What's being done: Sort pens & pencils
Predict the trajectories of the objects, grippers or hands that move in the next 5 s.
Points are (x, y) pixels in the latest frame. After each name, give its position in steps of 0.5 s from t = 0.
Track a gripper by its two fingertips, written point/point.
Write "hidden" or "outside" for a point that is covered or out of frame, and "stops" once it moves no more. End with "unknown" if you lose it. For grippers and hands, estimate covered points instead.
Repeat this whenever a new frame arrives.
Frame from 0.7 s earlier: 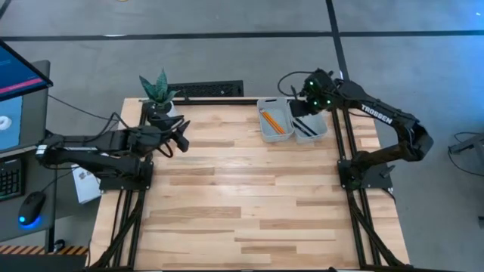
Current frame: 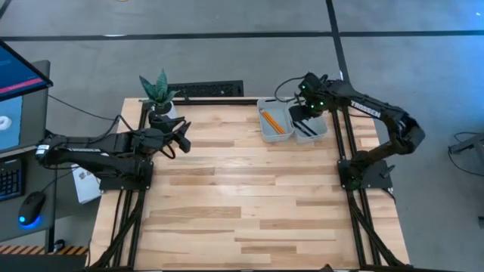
black pen: (300, 104) (305, 113) (307, 116) (309, 118) stops
robot's left gripper: (185, 117)/(191, 122) (185, 117)/(191, 122) (185, 117)/(190, 122) (185, 117)/(190, 122) (185, 117)/(190, 122) (185, 117)/(191, 122) (182, 115)/(188, 119) (171, 117)/(176, 121) (172, 124)/(176, 127) (170, 126)/(174, 130) (175, 132)/(179, 136)
robot's right gripper: (302, 117)/(305, 116) (303, 126)/(306, 125) (305, 130)/(308, 129) (305, 130)/(308, 129) (304, 131)/(308, 129) (305, 132)/(313, 128) (300, 104)/(308, 101) (310, 102)/(316, 96) (305, 124)/(308, 116) (312, 135)/(314, 127) (311, 138)/(313, 130)

